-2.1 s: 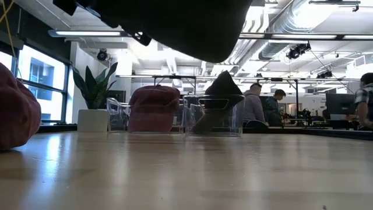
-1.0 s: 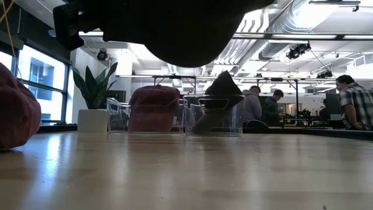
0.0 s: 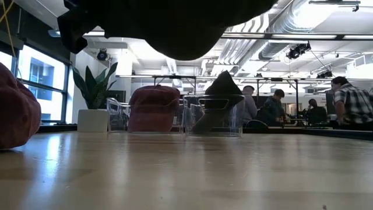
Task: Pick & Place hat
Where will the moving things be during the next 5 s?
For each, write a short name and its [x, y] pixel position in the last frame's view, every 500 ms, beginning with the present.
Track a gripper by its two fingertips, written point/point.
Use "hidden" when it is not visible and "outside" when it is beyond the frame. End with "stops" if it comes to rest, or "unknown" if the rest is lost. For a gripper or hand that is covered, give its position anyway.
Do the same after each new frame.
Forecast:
black baseball cap: [196, 10] [197, 12] [203, 21] [195, 12] [201, 13] [206, 15] [209, 15] [207, 16] [206, 15] [206, 15] [209, 24]
robot's left gripper: [158, 35]/[158, 35] [159, 36]/[159, 36] [162, 50]/[162, 50] [166, 44]/[166, 44] [168, 44]/[168, 44] [167, 44]/[167, 44] [168, 44]/[168, 44] [167, 44]/[167, 44] [168, 43]/[168, 43] [168, 42]/[168, 43] [170, 44]/[166, 49]
robot's right gripper: [216, 30]/[216, 30] outside [200, 16]/[200, 16] [172, 11]/[172, 11] [209, 7]/[209, 7] [236, 45]/[236, 45] [210, 19]/[210, 19] outside outside [272, 22]/[257, 18] outside

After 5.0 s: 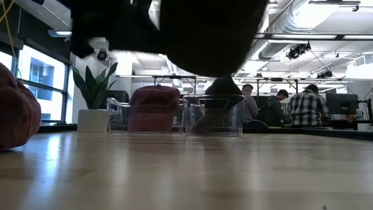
black baseball cap: [209, 25] [189, 24] [204, 43] [205, 63] [207, 79] [212, 87] [213, 93] [213, 99] [213, 101] stops
robot's left gripper: [169, 48]/[165, 53] [142, 71]/[139, 80] [134, 79]/[131, 88] [134, 80]/[132, 88] [135, 80]/[132, 88] [138, 78]/[136, 85] [140, 76]/[138, 83] stops
robot's right gripper: outside outside [200, 31]/[201, 31] [201, 52]/[202, 52] [193, 64]/[194, 64] [206, 61]/[206, 61] [189, 82]/[189, 82] [198, 87]/[199, 87] [209, 78]/[217, 77] [184, 58]/[190, 62] [223, 90]/[224, 90]

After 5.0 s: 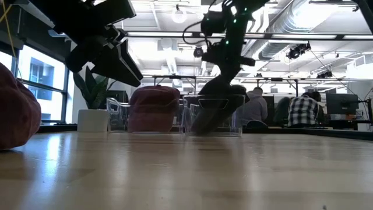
maroon baseball cap: [9, 110] [9, 110] [9, 110] [9, 110] [9, 110] [9, 110] [11, 110] [67, 63] hidden hidden [208, 2]
robot's left gripper: [142, 77]/[140, 83] [142, 77]/[140, 83] [142, 77]/[140, 83] [133, 54]/[130, 54] [13, 52]/[1, 42] outside outside outside outside outside outside
robot's right gripper: [223, 92]/[223, 92] [204, 71]/[205, 72] [212, 84]/[212, 84] [201, 55]/[202, 55] [223, 60]/[223, 60] [228, 63]/[228, 64] [228, 65]/[228, 66] [236, 56]/[236, 57] outside outside outside

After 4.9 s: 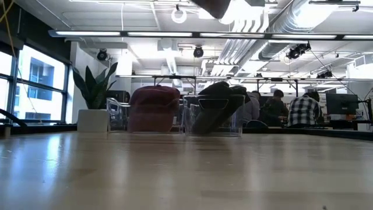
maroon baseball cap: [211, 2] [194, 3] [178, 4] [190, 15] [203, 26] [201, 31] [204, 34] [198, 41] [196, 45] [207, 43] [208, 51]
robot's left gripper: outside outside outside [174, 19]/[174, 19] [186, 39]/[186, 39] [185, 34]/[185, 34] [185, 42]/[185, 42] [187, 48]/[187, 48] [185, 58]/[185, 58] [183, 58]/[183, 58] [182, 64]/[182, 64]
robot's right gripper: outside outside outside outside [207, 26]/[207, 27] outside [253, 48]/[253, 48] [210, 16]/[210, 16] [224, 45]/[224, 45] [228, 57]/[228, 57] [202, 35]/[202, 35]

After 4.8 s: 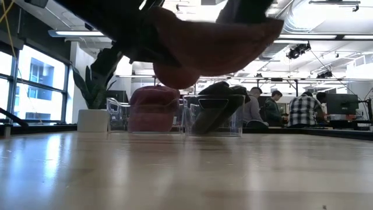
maroon baseball cap: [209, 48] [207, 56] [203, 66] [202, 71] [203, 72] [203, 72] [200, 71] [202, 72] [204, 71] [204, 64] [203, 72]
robot's left gripper: [183, 63]/[183, 63] [182, 64]/[181, 64] [178, 70]/[177, 70] [169, 83]/[169, 83] [168, 85]/[168, 85] [167, 85]/[167, 85] [164, 87]/[164, 87] [163, 87]/[163, 87] [169, 81]/[169, 82] [167, 83]/[167, 84] [165, 86]/[165, 86]
robot's right gripper: [229, 55]/[229, 55] [190, 68]/[190, 67] outside [264, 18]/[229, 10] [258, 106]/[230, 98] [289, 98]/[255, 91] [272, 99]/[244, 96] [236, 17]/[220, 36] [229, 106]/[226, 105] [219, 63]/[217, 63] [242, 84]/[232, 84]

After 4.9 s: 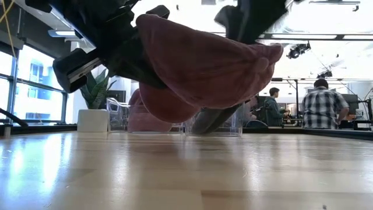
maroon baseball cap: [203, 70] [204, 79] [199, 81] [199, 77] [199, 78] [199, 83] [199, 82] [199, 82] [204, 77] [207, 52] [193, 50]
robot's left gripper: [166, 85]/[166, 86] [165, 87]/[165, 87] [166, 85]/[166, 85] [165, 86]/[165, 86] [167, 92]/[167, 92] [164, 96]/[163, 96] [160, 98]/[160, 98] [160, 98]/[160, 98] [154, 95]/[153, 95] [172, 64]/[158, 65] [130, 34]/[107, 25]
robot's right gripper: [234, 69]/[225, 70] [249, 102]/[244, 104] [240, 102]/[235, 104] [234, 86]/[233, 86] [224, 82]/[223, 82] [214, 61]/[212, 64] [308, 38]/[273, 47] [294, 87]/[255, 82] [286, 109]/[284, 109] [267, 32]/[267, 33] [251, 10]/[250, 11]

